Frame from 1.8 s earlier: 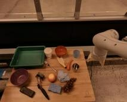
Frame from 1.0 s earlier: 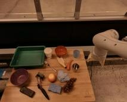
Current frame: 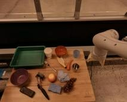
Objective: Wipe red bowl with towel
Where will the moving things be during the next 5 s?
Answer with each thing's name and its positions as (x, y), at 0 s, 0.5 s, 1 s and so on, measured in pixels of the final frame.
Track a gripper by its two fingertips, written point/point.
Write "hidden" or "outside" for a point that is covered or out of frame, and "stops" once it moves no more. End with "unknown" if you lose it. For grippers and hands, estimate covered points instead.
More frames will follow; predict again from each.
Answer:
robot's right gripper: (88, 61)/(101, 64) (88, 61)/(101, 64) (77, 61)/(89, 61) (73, 61)/(85, 61) (67, 66)/(79, 65) (59, 78)/(70, 76) (58, 78)/(69, 76) (57, 79)/(68, 75) (58, 77)/(68, 73) (60, 75)/(70, 71) (59, 79)/(69, 75)

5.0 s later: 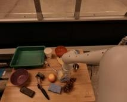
light blue towel: (63, 76) (63, 77) (63, 76) (63, 76) (64, 73) (67, 61) (68, 57) (66, 55) (62, 52) (59, 50) (59, 49)
robot's right gripper: (59, 79)/(69, 75) (58, 81)/(67, 77) (60, 81)/(65, 79) (62, 80)/(62, 79) (64, 76)/(64, 76) (67, 62)/(68, 62) (68, 60)/(69, 60) (68, 58)/(68, 58) (61, 55)/(62, 55) (58, 52)/(59, 52) (59, 52)/(60, 52)

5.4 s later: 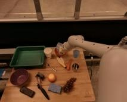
light blue towel: (61, 49) (60, 48) (59, 48) (61, 48) (62, 47) (60, 47) (58, 49) (61, 48) (60, 46) (60, 47) (61, 48)
robot's right gripper: (60, 52)/(60, 52) (59, 51)/(59, 51) (59, 50)/(59, 50) (60, 51)/(60, 50) (63, 50)/(63, 50) (59, 50)/(60, 50) (58, 51)/(58, 51) (62, 51)/(62, 51) (60, 49)/(61, 49) (58, 51)/(58, 51) (60, 53)/(60, 53)

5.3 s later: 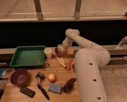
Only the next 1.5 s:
light blue towel: (62, 49) (62, 48) (59, 50) (59, 51)
robot's right gripper: (62, 52)/(62, 52) (62, 50)/(63, 50) (59, 52)/(60, 52) (60, 54)/(60, 54)

